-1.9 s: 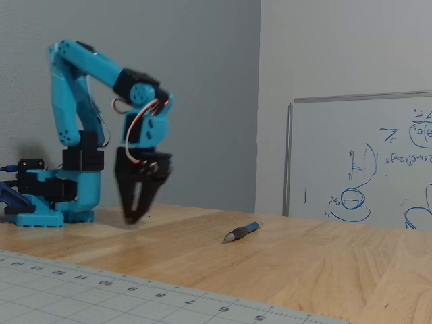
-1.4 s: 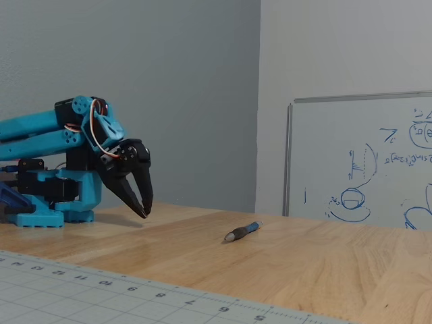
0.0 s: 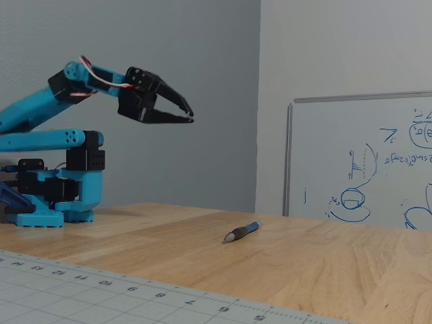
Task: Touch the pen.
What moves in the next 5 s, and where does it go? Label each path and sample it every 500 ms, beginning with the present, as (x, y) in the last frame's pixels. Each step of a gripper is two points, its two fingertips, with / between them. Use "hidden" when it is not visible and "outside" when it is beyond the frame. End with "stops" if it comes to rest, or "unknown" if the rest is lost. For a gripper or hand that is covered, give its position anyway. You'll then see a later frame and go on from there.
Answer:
black gripper: (193, 122)/(193, 115) (234, 145)/(236, 140) (265, 171)/(269, 166) (282, 212)/(286, 208) (296, 236)/(300, 231) (294, 234)/(299, 229) (258, 194)/(263, 191) (206, 203)/(212, 200) (221, 213)/(226, 209) (225, 223)/(230, 220) (212, 230)/(216, 227)

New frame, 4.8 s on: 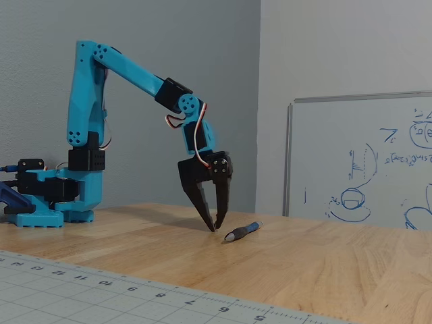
blue and black pen: (242, 232) (242, 232) (242, 232) (242, 232) (242, 232) (242, 232) (242, 232) (242, 232) (242, 232) (241, 232) (227, 231)
black gripper: (213, 232)/(218, 228) (216, 222)/(220, 219) (242, 198)/(247, 194) (255, 203)/(259, 199) (246, 204)/(250, 200) (244, 207)/(248, 202) (252, 217)/(256, 213) (249, 225)/(253, 220) (249, 225)/(253, 221) (249, 226)/(253, 222) (245, 232)/(249, 228)

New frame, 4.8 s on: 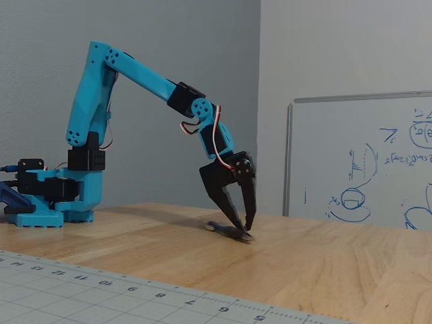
black gripper: (244, 234)/(248, 230) (246, 229)/(250, 225) (231, 226)/(235, 222) (228, 227)/(232, 224) (229, 227)/(233, 223) (227, 231)/(232, 227) (227, 231)/(232, 227) (227, 232)/(232, 228) (237, 224)/(242, 220) (242, 223)/(246, 220) (240, 227)/(245, 223)

